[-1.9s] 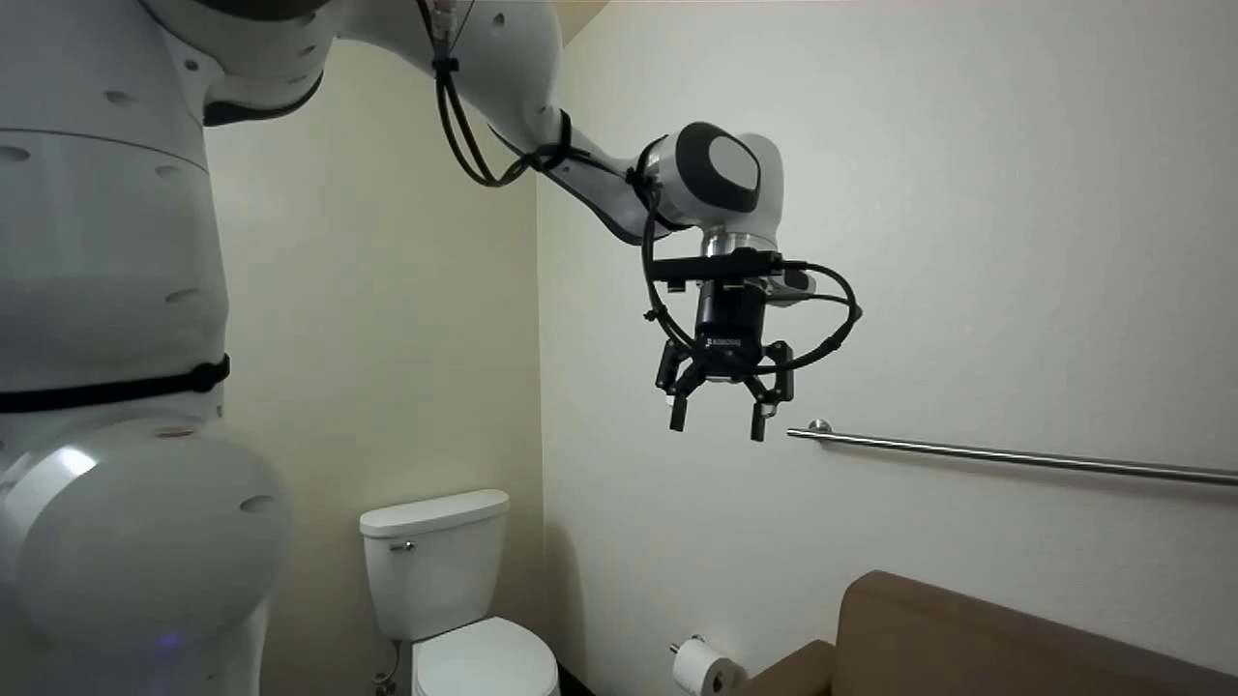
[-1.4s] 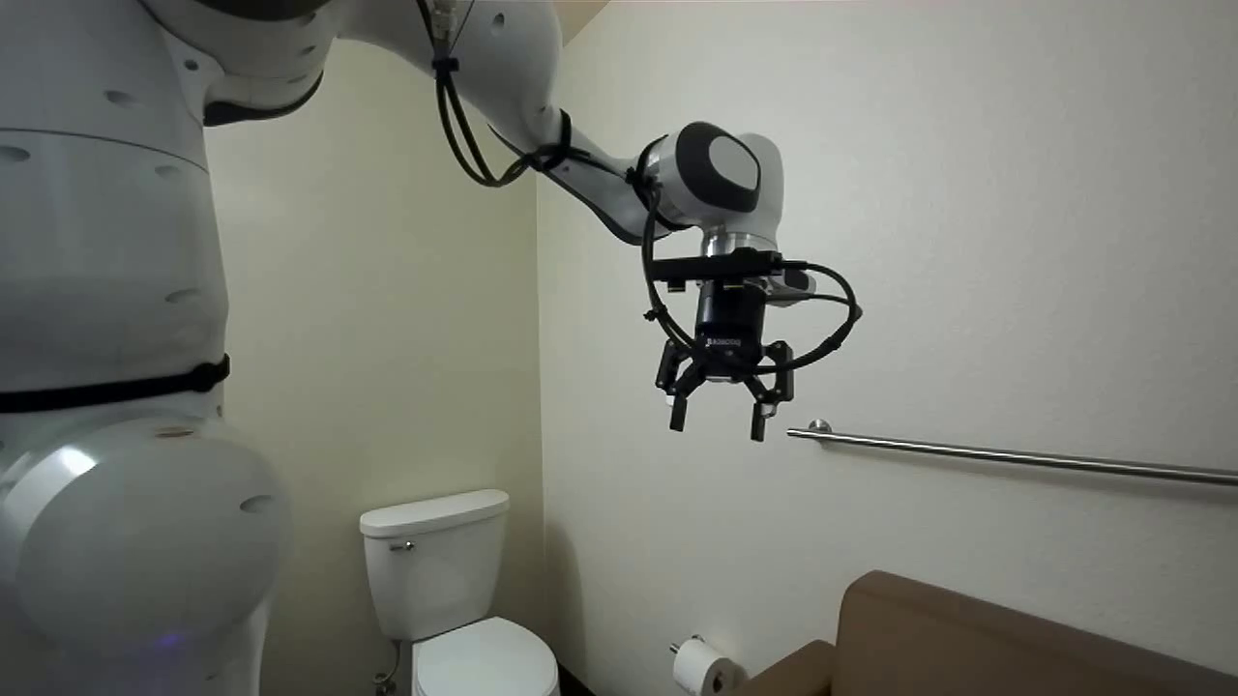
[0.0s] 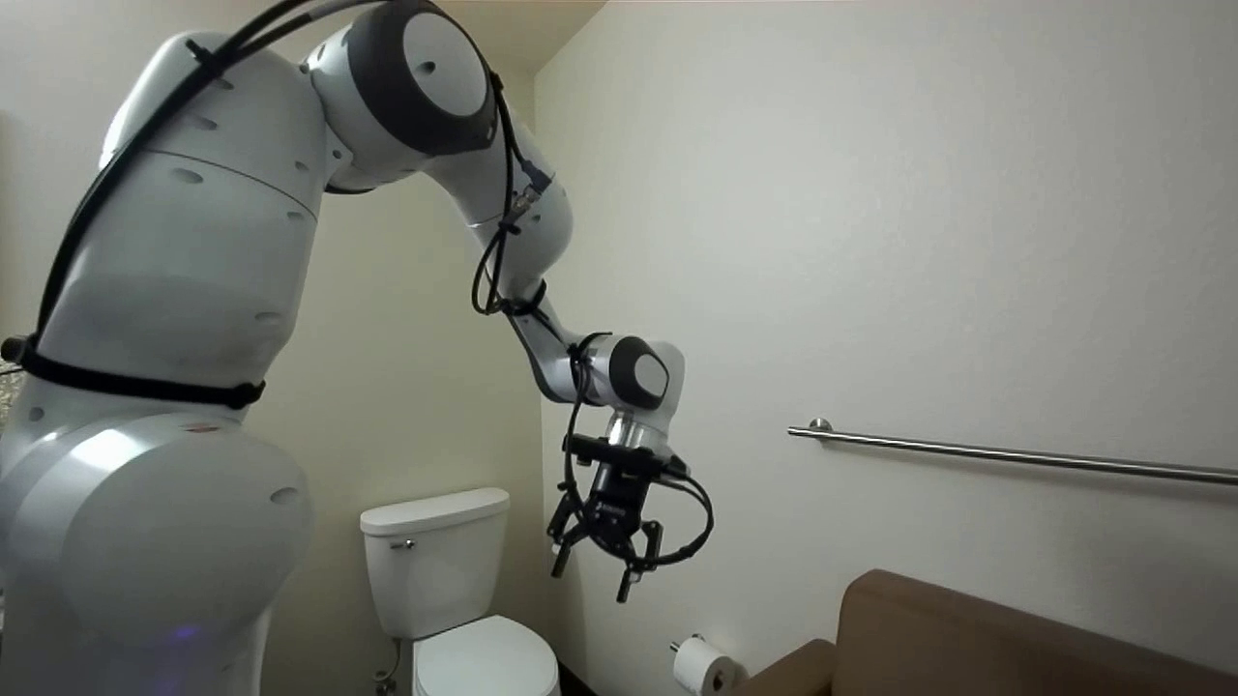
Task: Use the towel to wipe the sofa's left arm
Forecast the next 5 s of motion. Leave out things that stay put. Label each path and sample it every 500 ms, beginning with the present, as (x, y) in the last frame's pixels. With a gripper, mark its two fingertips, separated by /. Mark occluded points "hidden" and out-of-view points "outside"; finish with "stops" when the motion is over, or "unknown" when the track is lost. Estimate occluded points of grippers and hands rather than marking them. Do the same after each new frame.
gripper: (620, 601)/(561, 580) (618, 616)/(557, 596) (612, 661)/(549, 653) outside outside outside outside outside outside outside outside

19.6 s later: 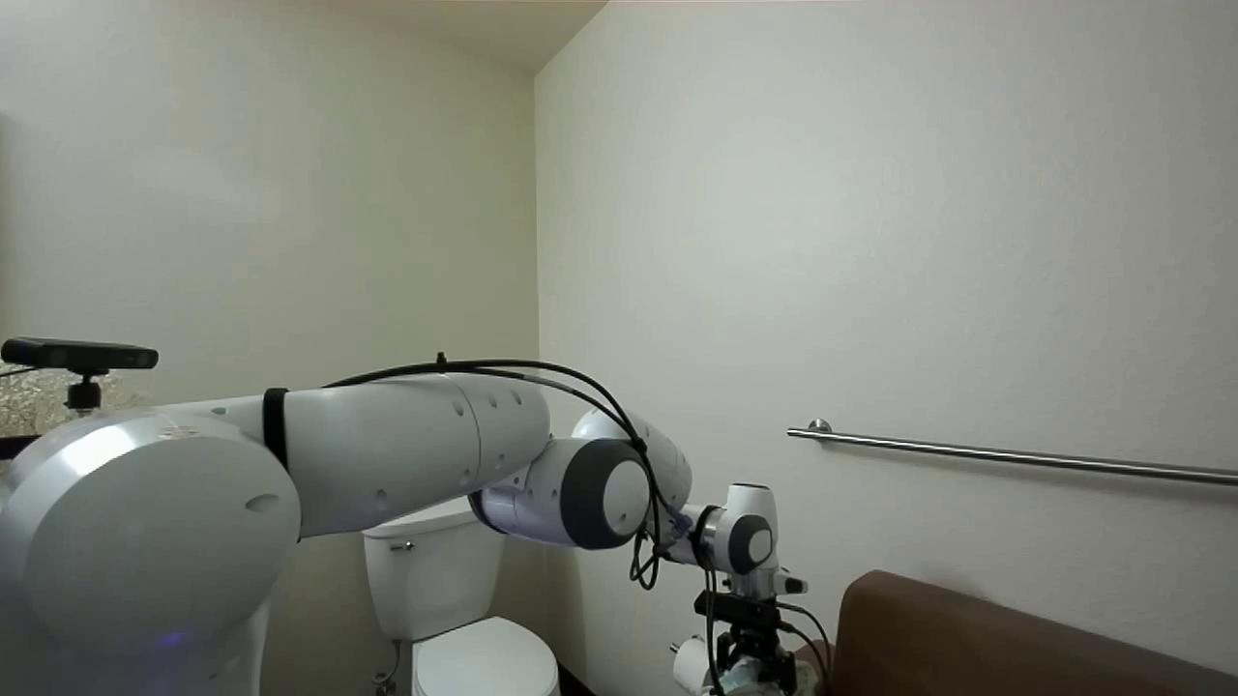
light blue towel: (752, 681) (747, 682) (733, 688) (723, 690) hidden hidden hidden hidden hidden hidden hidden

